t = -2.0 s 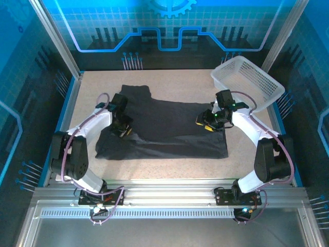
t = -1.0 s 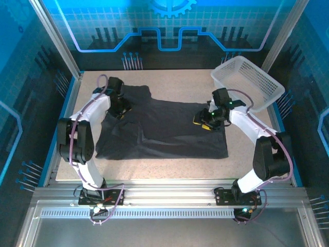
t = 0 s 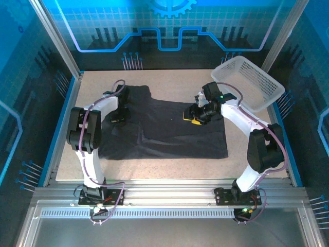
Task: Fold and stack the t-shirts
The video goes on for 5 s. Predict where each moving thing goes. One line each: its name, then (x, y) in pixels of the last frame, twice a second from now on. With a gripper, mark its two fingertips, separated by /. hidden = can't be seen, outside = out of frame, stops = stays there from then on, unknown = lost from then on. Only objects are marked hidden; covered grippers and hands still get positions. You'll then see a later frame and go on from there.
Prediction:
dark grey t-shirt: (158, 128) (158, 128) (158, 128) (154, 130) (152, 131) stops
robot's left gripper: (121, 122)/(121, 122) (111, 115)/(112, 115) (106, 125)/(111, 122) (115, 148)/(116, 147) (104, 154)/(105, 151) (105, 105)/(108, 100) (113, 90)/(117, 85) (120, 90)/(125, 85) (123, 92)/(123, 92) (125, 87)/(125, 87) (126, 90)/(127, 90)
robot's right gripper: (184, 119)/(192, 122) (185, 120)/(192, 123) (200, 130)/(205, 132) (206, 141)/(210, 142) (198, 146)/(202, 147) (196, 116)/(203, 119) (193, 108)/(200, 110) (195, 109)/(202, 112) (198, 107)/(205, 110) (210, 104)/(216, 107) (210, 108)/(214, 109)

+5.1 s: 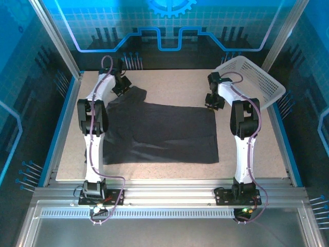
dark grey t-shirt: (151, 132) (151, 131) (152, 139) (150, 143) (150, 143) (150, 143) (151, 140) (151, 133) stops
robot's left gripper: (126, 91)/(126, 91) (120, 91)/(121, 91) (105, 121)/(105, 121) (97, 143)/(97, 142) (95, 155)/(98, 149) (97, 132)/(100, 125) (100, 130)/(101, 129) (97, 122)/(100, 118) (114, 122)/(121, 117) (123, 129)/(127, 127) (128, 129)/(128, 129)
robot's right gripper: (212, 108)/(213, 109) (211, 99)/(211, 99) (214, 113)/(214, 113) (216, 124)/(216, 124) (217, 129)/(221, 131) (204, 133)/(206, 134) (205, 125)/(209, 127) (204, 111)/(207, 113) (186, 100)/(194, 103) (182, 107)/(189, 110) (182, 107)/(189, 109)

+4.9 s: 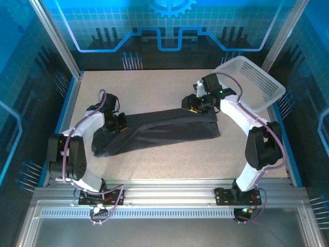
dark grey t-shirt: (152, 131) (150, 132) (149, 133) (149, 133) (149, 133) (149, 132) (151, 131) (152, 131) (154, 130) (163, 125) (172, 121)
robot's left gripper: (126, 128)/(126, 128) (140, 143)/(140, 143) (137, 150)/(144, 145) (110, 147)/(115, 141) (109, 143)/(111, 141) (108, 138)/(108, 138) (105, 121)/(105, 121) (102, 126)/(103, 125) (106, 132)/(110, 128) (119, 127)/(122, 124) (150, 92)/(153, 89)
robot's right gripper: (182, 107)/(189, 109) (182, 109)/(189, 111) (184, 114)/(190, 117) (179, 118)/(185, 120) (177, 118)/(183, 121) (176, 118)/(183, 120) (177, 117)/(183, 119) (183, 119)/(189, 121) (197, 109)/(201, 110) (204, 117)/(207, 118) (198, 151)/(202, 151)

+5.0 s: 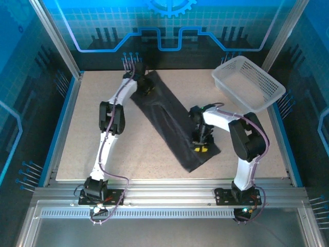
dark grey t-shirt: (172, 121) (176, 122) (177, 122) (177, 122) (175, 122) (172, 122) (170, 118) (168, 108) (168, 102) stops
robot's left gripper: (149, 92)/(152, 89) (162, 83)/(167, 77) (154, 149)/(161, 145) (168, 173)/(175, 170) (169, 170)/(169, 170) (161, 167)/(161, 167) (160, 166)/(160, 166) (159, 121)/(159, 121) (155, 103)/(157, 98) (151, 128)/(154, 121) (156, 135)/(158, 130)
robot's right gripper: (199, 150)/(202, 151) (189, 142)/(196, 145) (204, 158)/(212, 160) (202, 159)/(209, 160) (200, 160)/(207, 161) (197, 165)/(197, 165) (195, 161)/(195, 161) (190, 122)/(190, 122) (179, 99)/(185, 102) (189, 116)/(198, 121) (186, 125)/(194, 130)

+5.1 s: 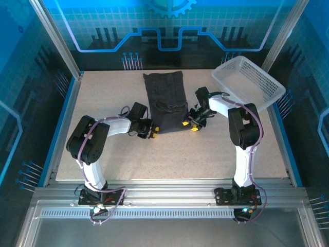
dark grey t-shirt: (168, 102) (164, 86) (166, 111) (168, 121) (170, 111) (170, 108) (170, 108) (169, 107) (137, 96) (103, 86) (103, 86)
robot's left gripper: (156, 134)/(158, 131) (156, 101)/(156, 101) (154, 138)/(154, 138) (153, 150)/(153, 150) (154, 100)/(154, 99) (149, 97)/(153, 89) (173, 128)/(177, 117) (183, 121)/(184, 117) (144, 105)/(144, 104) (115, 94)/(115, 93) (111, 99)/(116, 89)
robot's right gripper: (185, 125)/(191, 129) (183, 94)/(183, 94) (187, 133)/(187, 133) (190, 148)/(190, 148) (187, 105)/(187, 105) (187, 92)/(193, 98) (195, 101)/(202, 109) (205, 104)/(211, 112) (200, 104)/(207, 110) (190, 105)/(197, 110) (188, 95)/(195, 100)

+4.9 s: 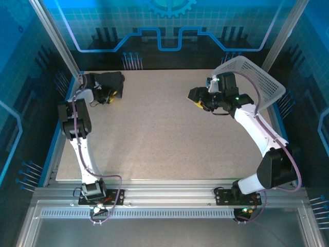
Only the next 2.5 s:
robot's left gripper: (113, 97)/(116, 93) (106, 93)/(115, 79) (93, 131)/(110, 122) (97, 130)/(115, 126) (98, 120)/(115, 116) (105, 114)/(122, 112)
robot's right gripper: (188, 97)/(194, 102) (193, 86)/(204, 96) (215, 107)/(232, 113) (217, 124)/(235, 124) (215, 116)/(233, 115) (213, 115)/(231, 114)

